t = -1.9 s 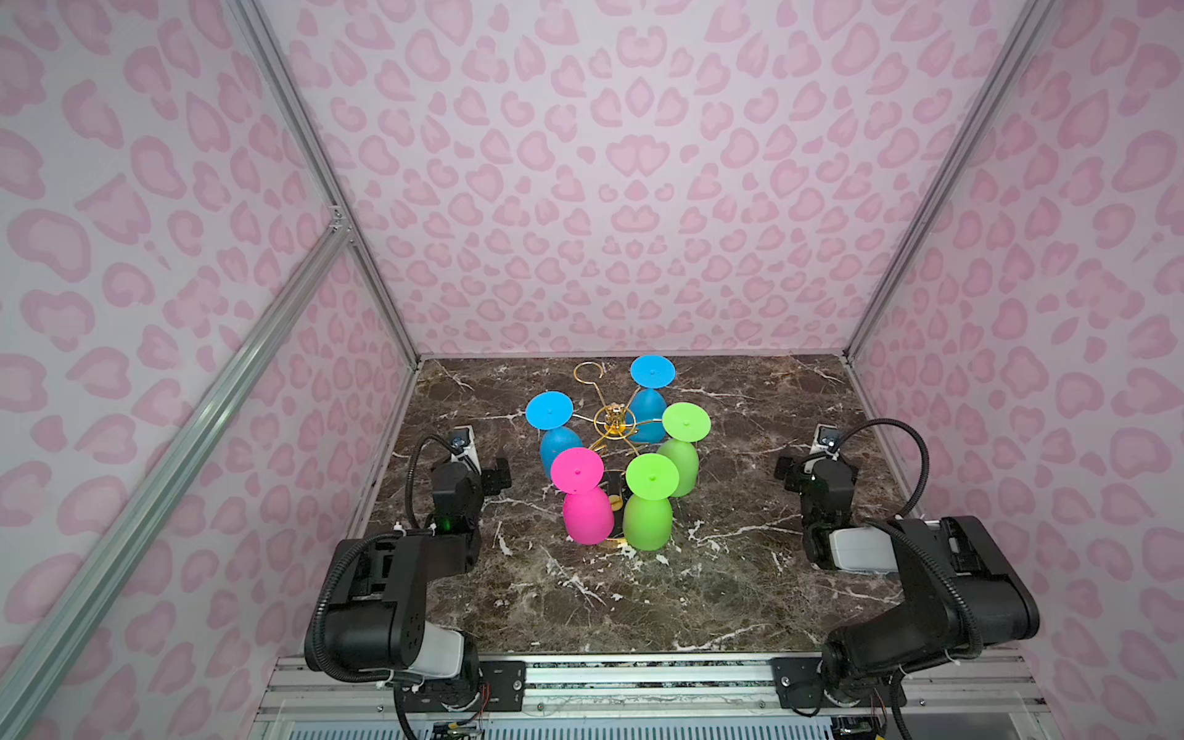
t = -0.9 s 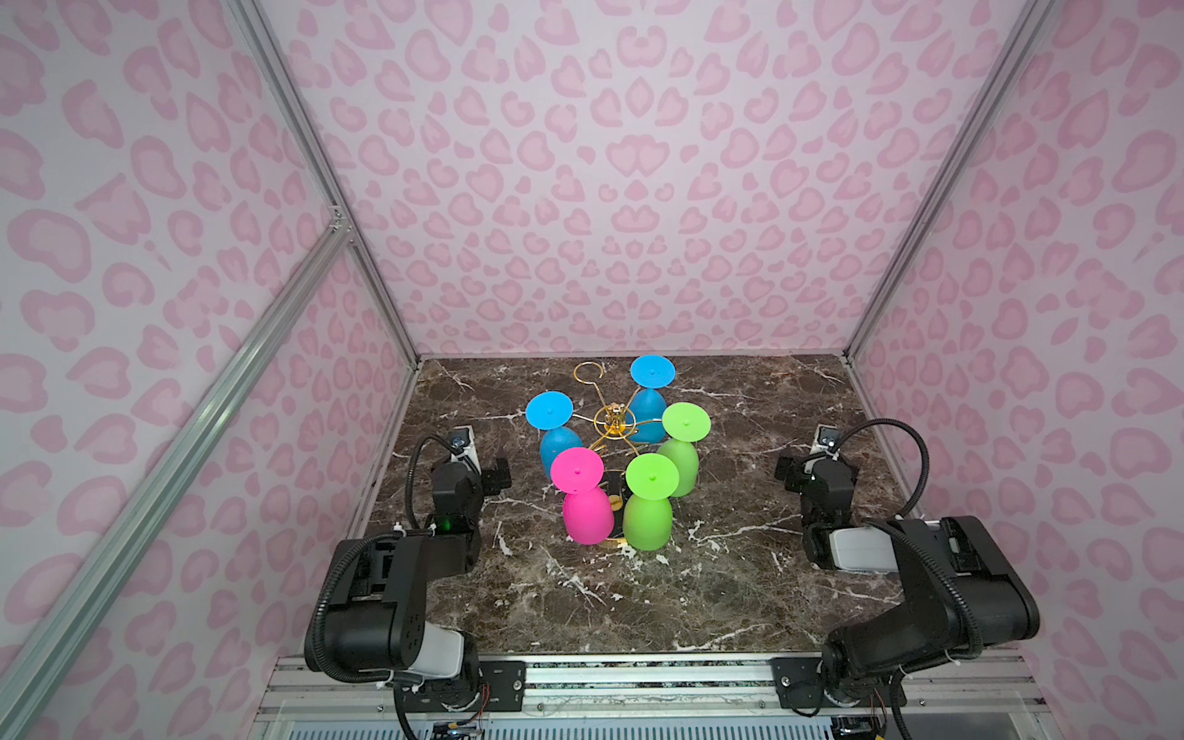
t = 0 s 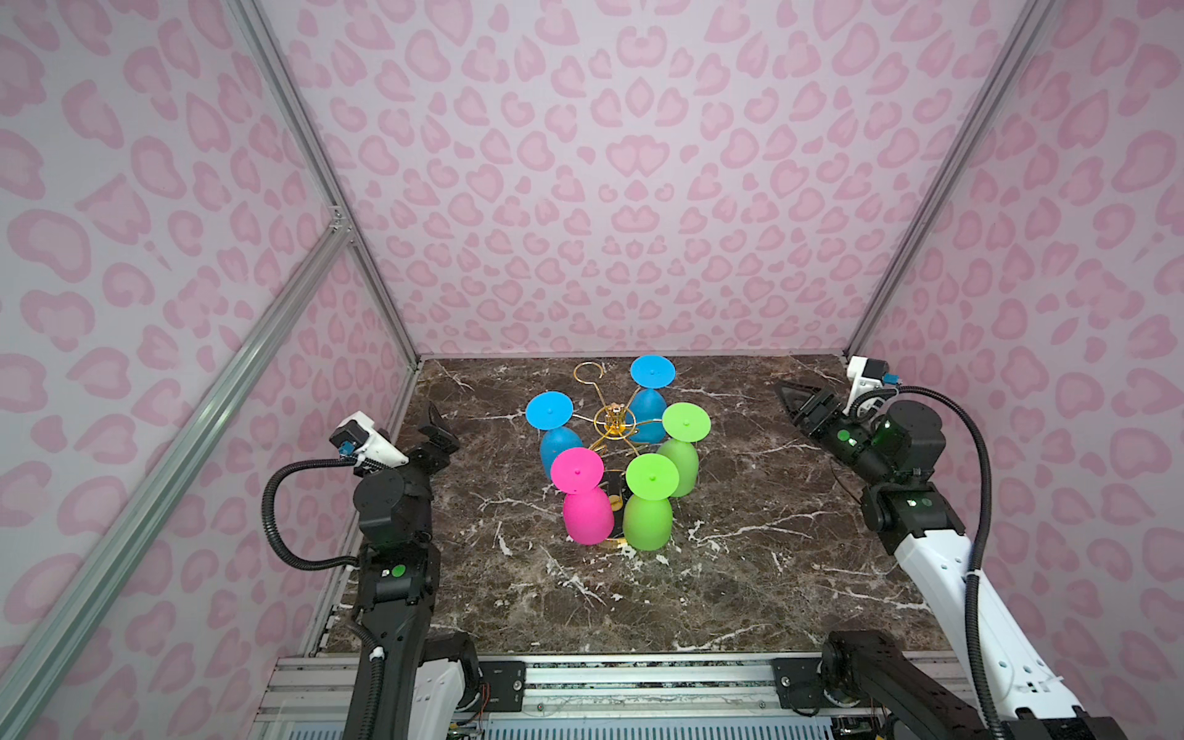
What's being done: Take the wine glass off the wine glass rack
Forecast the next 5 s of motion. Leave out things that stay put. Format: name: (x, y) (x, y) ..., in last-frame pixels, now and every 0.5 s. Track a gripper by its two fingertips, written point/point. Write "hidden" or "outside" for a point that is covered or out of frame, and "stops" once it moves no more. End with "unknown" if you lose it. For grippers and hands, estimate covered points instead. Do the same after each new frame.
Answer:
green plastic wine glass: (681, 451) (681, 451) (681, 451) (681, 449) (681, 448) (679, 442) (679, 435) (669, 437) (663, 445) (685, 455) (742, 442)
robot's left gripper: (383, 432)/(429, 405) (403, 414)/(444, 393) stops
robot's right gripper: (779, 381)/(791, 393) (725, 408)/(732, 420) (702, 411)/(705, 421) (698, 409)/(699, 414) (698, 411)/(698, 412) (699, 407)/(699, 408) (703, 397)/(703, 399) (685, 395)/(685, 397) (676, 406)/(676, 407) (691, 422)/(691, 423) (762, 418)/(762, 419)

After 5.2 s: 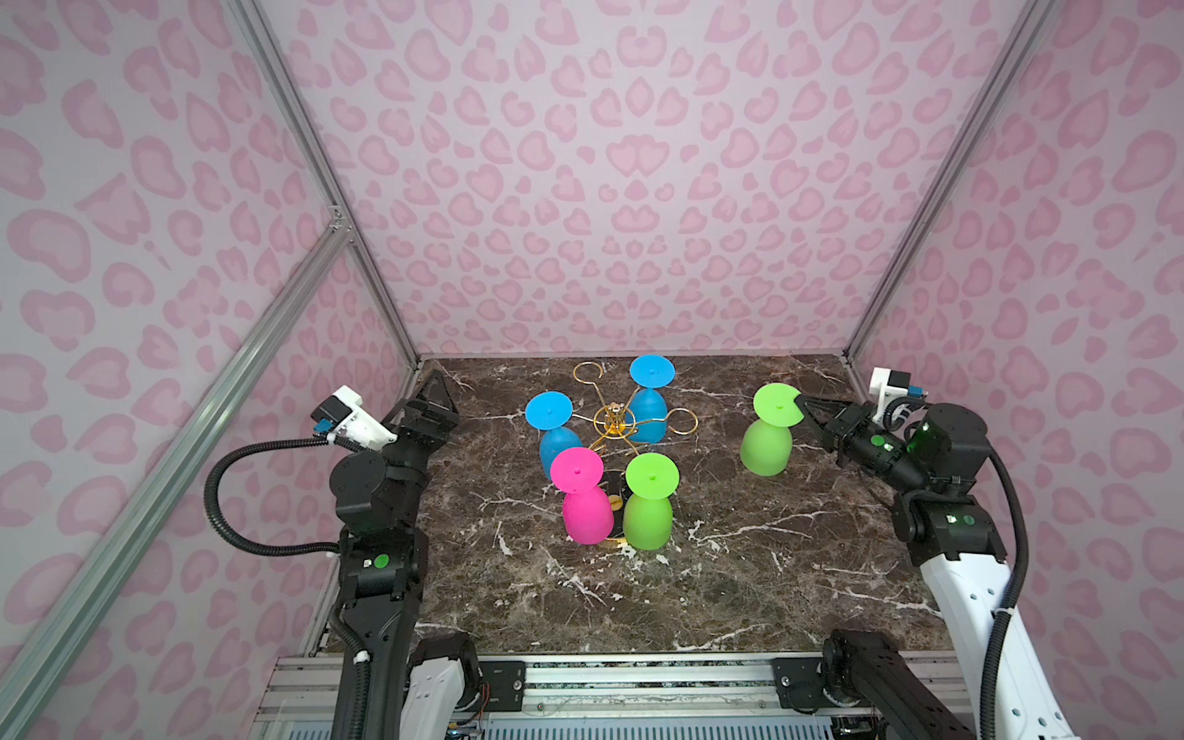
green plastic wine glass: (771, 431) (763, 353) (724, 308) (680, 305) (652, 307) (650, 301) (656, 294) (653, 299) (650, 303) stops
robot's left gripper: (406, 402)/(437, 375) (486, 331)/(504, 327) (582, 318)/(588, 319) (630, 308)/(632, 308) (642, 314)/(643, 314) (645, 308)/(645, 308) (649, 294)/(649, 293) (645, 290)/(645, 288) stops
robot's right gripper: (795, 401)/(795, 402) (788, 326)/(788, 327) (737, 282)/(738, 282) (690, 288)/(691, 288) (659, 293)/(660, 292) (659, 284)/(660, 283) (691, 312)/(713, 303) (700, 378)/(748, 345) (668, 358)/(718, 317) (635, 342)/(680, 301) (625, 331)/(669, 294)

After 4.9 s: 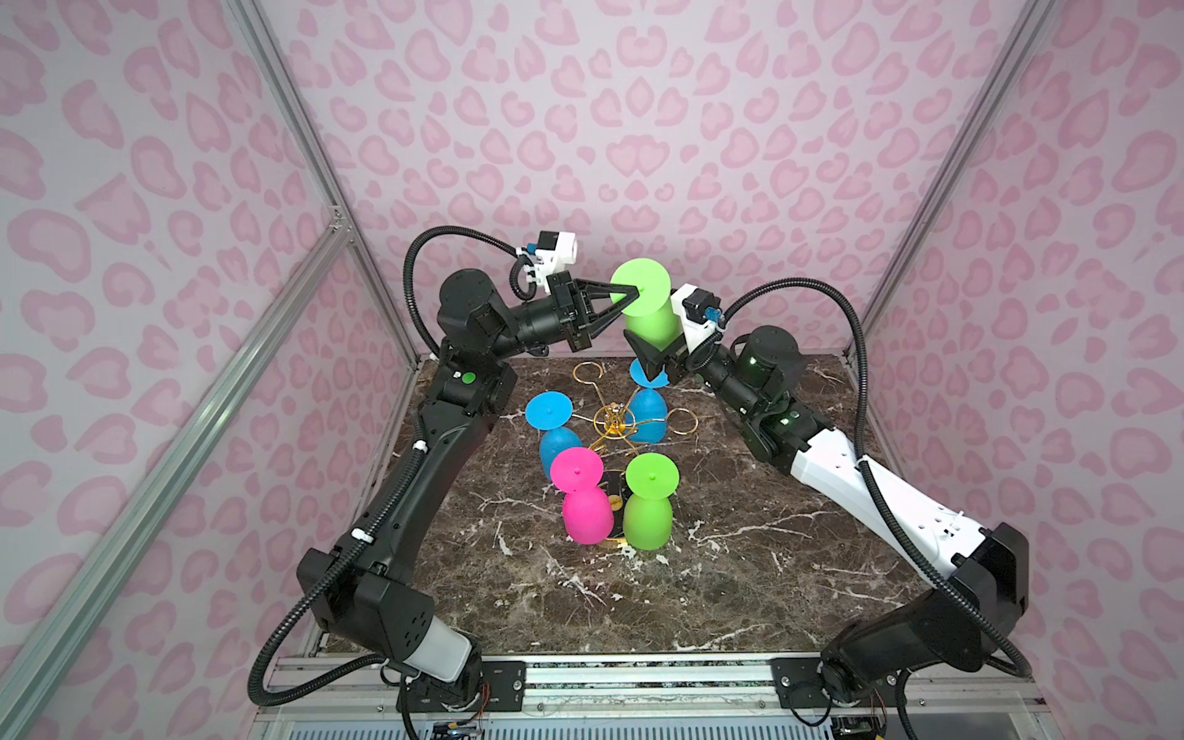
green plastic wine glass: (646, 307) (646, 307) (653, 307) (681, 317) (709, 327) (716, 339) (692, 348) (668, 361) (657, 370) (660, 370) (665, 357)
robot's left gripper: (637, 294)/(637, 293) (637, 294)/(637, 293) (637, 296)/(636, 290) (630, 303)/(631, 282) (588, 287)/(615, 298) (590, 292)/(622, 334) (621, 296)/(641, 340) (628, 301)/(643, 337) (632, 310)/(640, 331) (632, 318)/(634, 321) (621, 306)/(623, 309)
robot's right gripper: (626, 332)/(671, 293) (625, 327)/(664, 296) (631, 328)/(663, 302) (681, 319)/(718, 296) (711, 349)/(748, 329) (695, 364)/(730, 347) (673, 372)/(705, 355) (652, 386)/(682, 368) (640, 395)/(669, 377) (640, 394)/(669, 377) (680, 374)/(721, 351)

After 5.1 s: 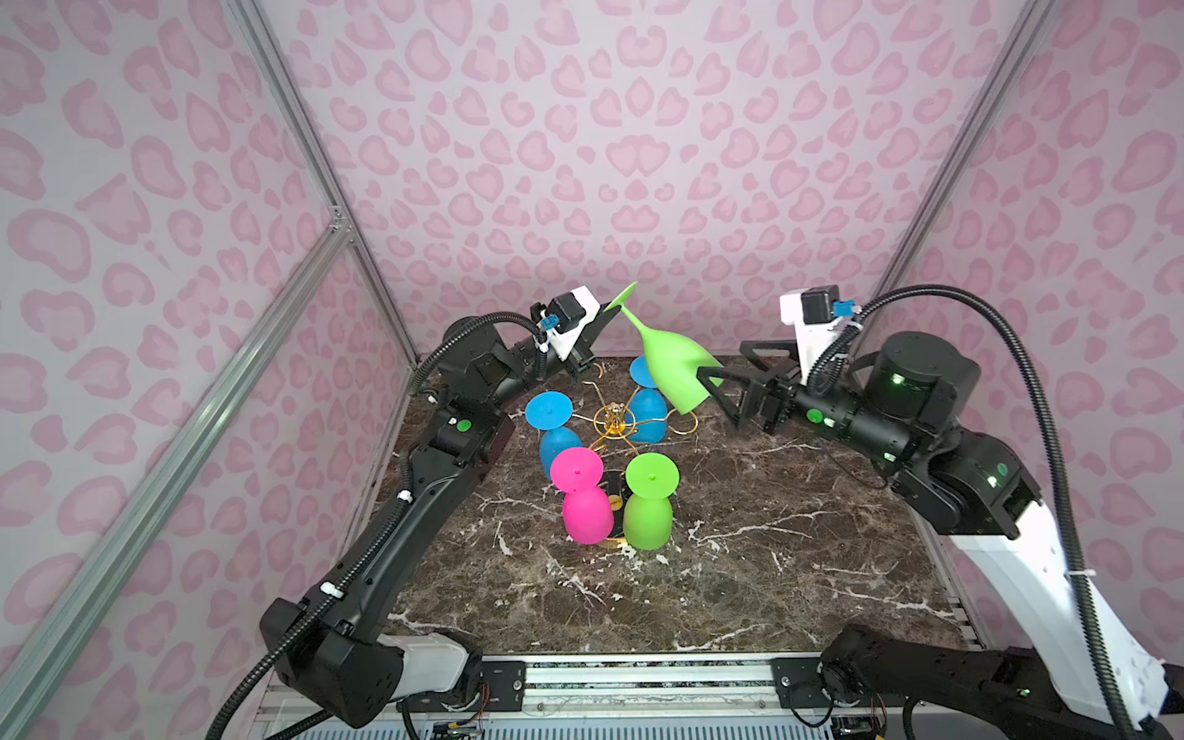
green plastic wine glass: (666, 355) (665, 351) (664, 348) (665, 345) (717, 329) (765, 336) (744, 356) (729, 372) (729, 394) stops
robot's left gripper: (618, 305)/(620, 307) (602, 307)/(604, 309) (602, 316)/(604, 317) (602, 316)/(604, 317) (569, 311)/(606, 332) (453, 330)/(514, 337) (441, 367)/(501, 370) (427, 390)/(490, 391) (431, 398)/(493, 398) (437, 398)/(498, 399) (441, 397)/(501, 398)
robot's right gripper: (694, 372)/(735, 348) (740, 383)/(767, 371) (711, 353)/(727, 347) (697, 344)/(699, 344) (740, 337)/(741, 337) (803, 335)/(805, 335) (770, 351)/(772, 350) (748, 363)/(749, 363) (747, 382)/(749, 381) (743, 386)/(748, 384) (746, 370)/(760, 367)

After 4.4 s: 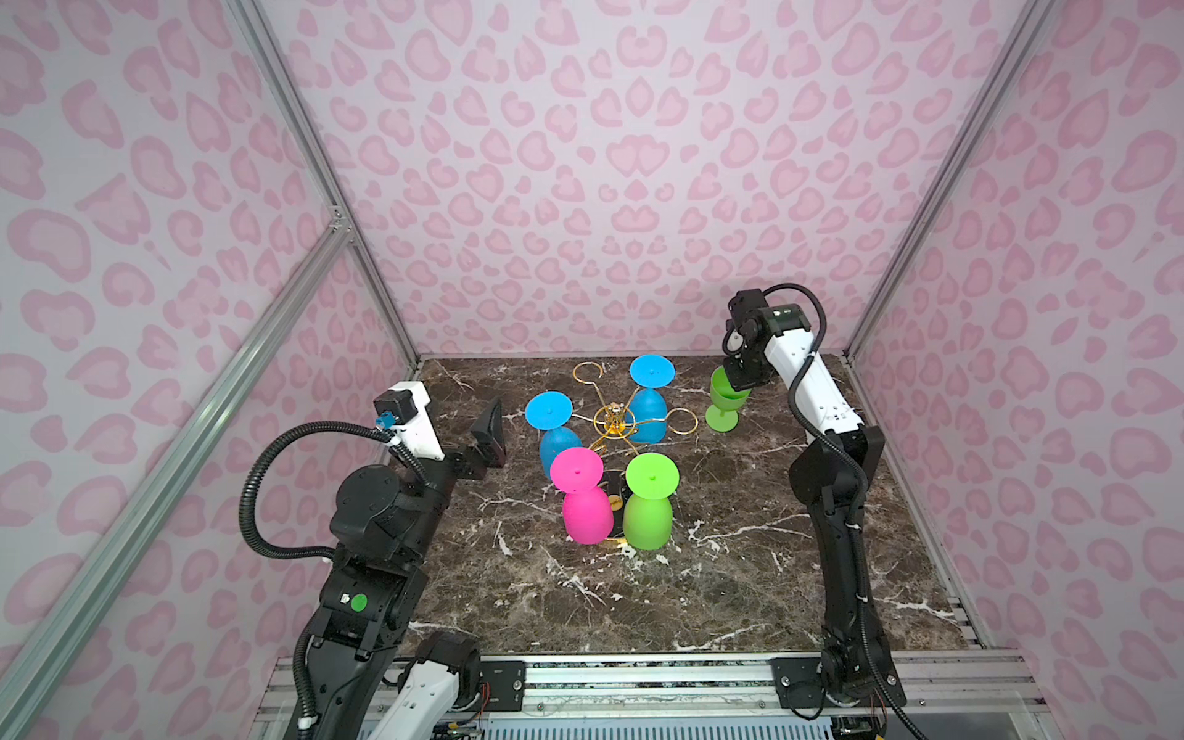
green plastic wine glass: (649, 503) (649, 503) (649, 503) (649, 503) (649, 503) (649, 503) (649, 503) (650, 499) (653, 490) (652, 484) (651, 474)
robot's right gripper: (744, 385)/(748, 384) (745, 374)/(757, 371) (757, 343)/(773, 342) (757, 391)/(775, 392) (708, 451)/(717, 455) (679, 464)/(686, 469) (667, 470)/(673, 474) (666, 469)/(668, 471) (667, 464)/(667, 465) (667, 458)/(668, 459) (669, 448)/(669, 448)

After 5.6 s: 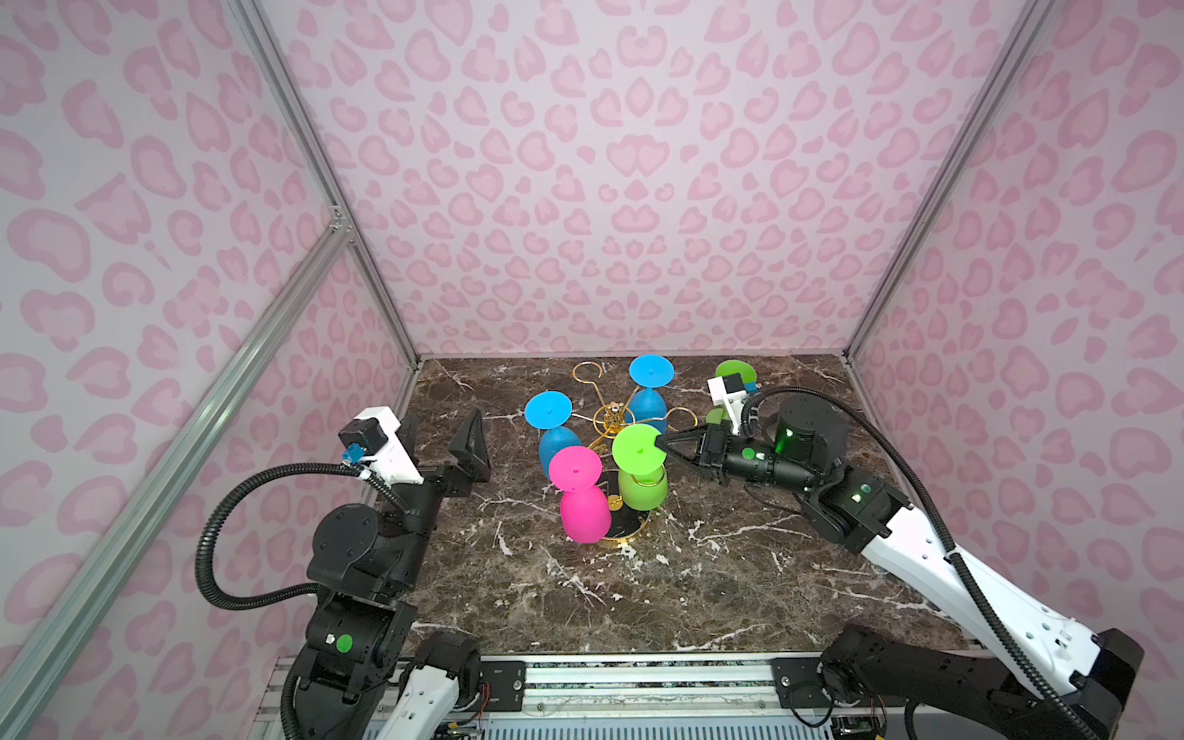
green plastic wine glass: (642, 468) (637, 475) (632, 483) (653, 493) (697, 491) (738, 428) (735, 356) (678, 340) (638, 339) (622, 331) (618, 316)
robot's left gripper: (415, 414)/(477, 409) (413, 416)/(474, 411) (412, 417)/(473, 413) (415, 416)/(476, 411) (423, 411)/(481, 404) (471, 373)/(517, 375) (567, 351)/(583, 358) (607, 356)/(614, 362) (615, 347)/(620, 354) (617, 341)/(620, 345) (616, 323)/(616, 324)
robot's right gripper: (657, 440)/(658, 441) (645, 437)/(646, 438) (636, 453)/(637, 454) (653, 473)/(654, 473) (703, 476)/(704, 477) (771, 412)/(772, 413) (766, 340)/(767, 340) (701, 331)/(702, 330) (649, 336)/(649, 336) (638, 326)/(639, 325) (660, 330)/(673, 321)

